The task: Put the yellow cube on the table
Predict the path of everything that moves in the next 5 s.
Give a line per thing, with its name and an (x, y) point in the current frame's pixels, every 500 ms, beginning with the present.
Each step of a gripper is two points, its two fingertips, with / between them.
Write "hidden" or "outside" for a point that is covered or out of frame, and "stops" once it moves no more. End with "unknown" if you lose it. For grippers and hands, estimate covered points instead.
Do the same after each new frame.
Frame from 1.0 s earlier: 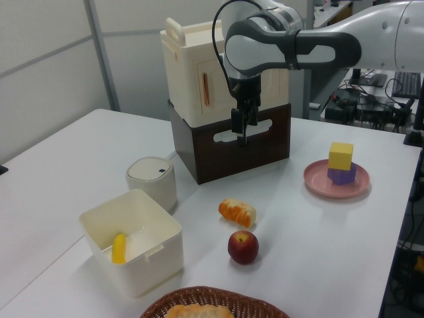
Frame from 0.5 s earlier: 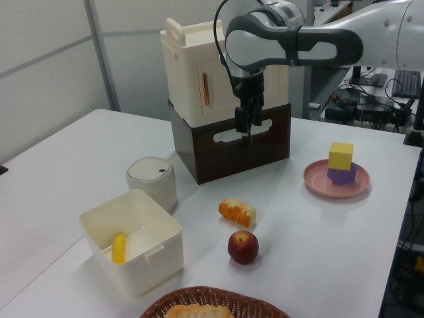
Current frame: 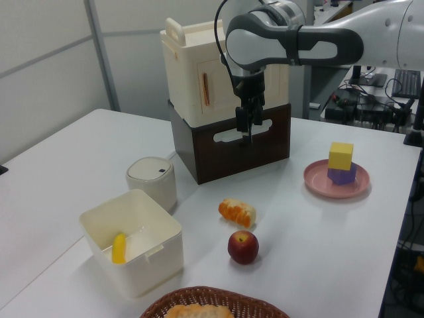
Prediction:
yellow cube: (341, 156) (341, 156) (341, 156) (341, 156) (341, 156) (341, 156) (341, 156) (340, 155) (332, 150) (310, 150) (281, 172)
gripper: (258, 126)/(248, 142) (259, 125)/(249, 142) (272, 121)/(262, 137) (304, 107)/(294, 120) (334, 109)/(327, 122) (346, 128)/(341, 140) (348, 141)/(344, 154) (348, 147)/(345, 156) (343, 140)/(341, 147) (314, 143)/(312, 151) (288, 155)/(284, 165)

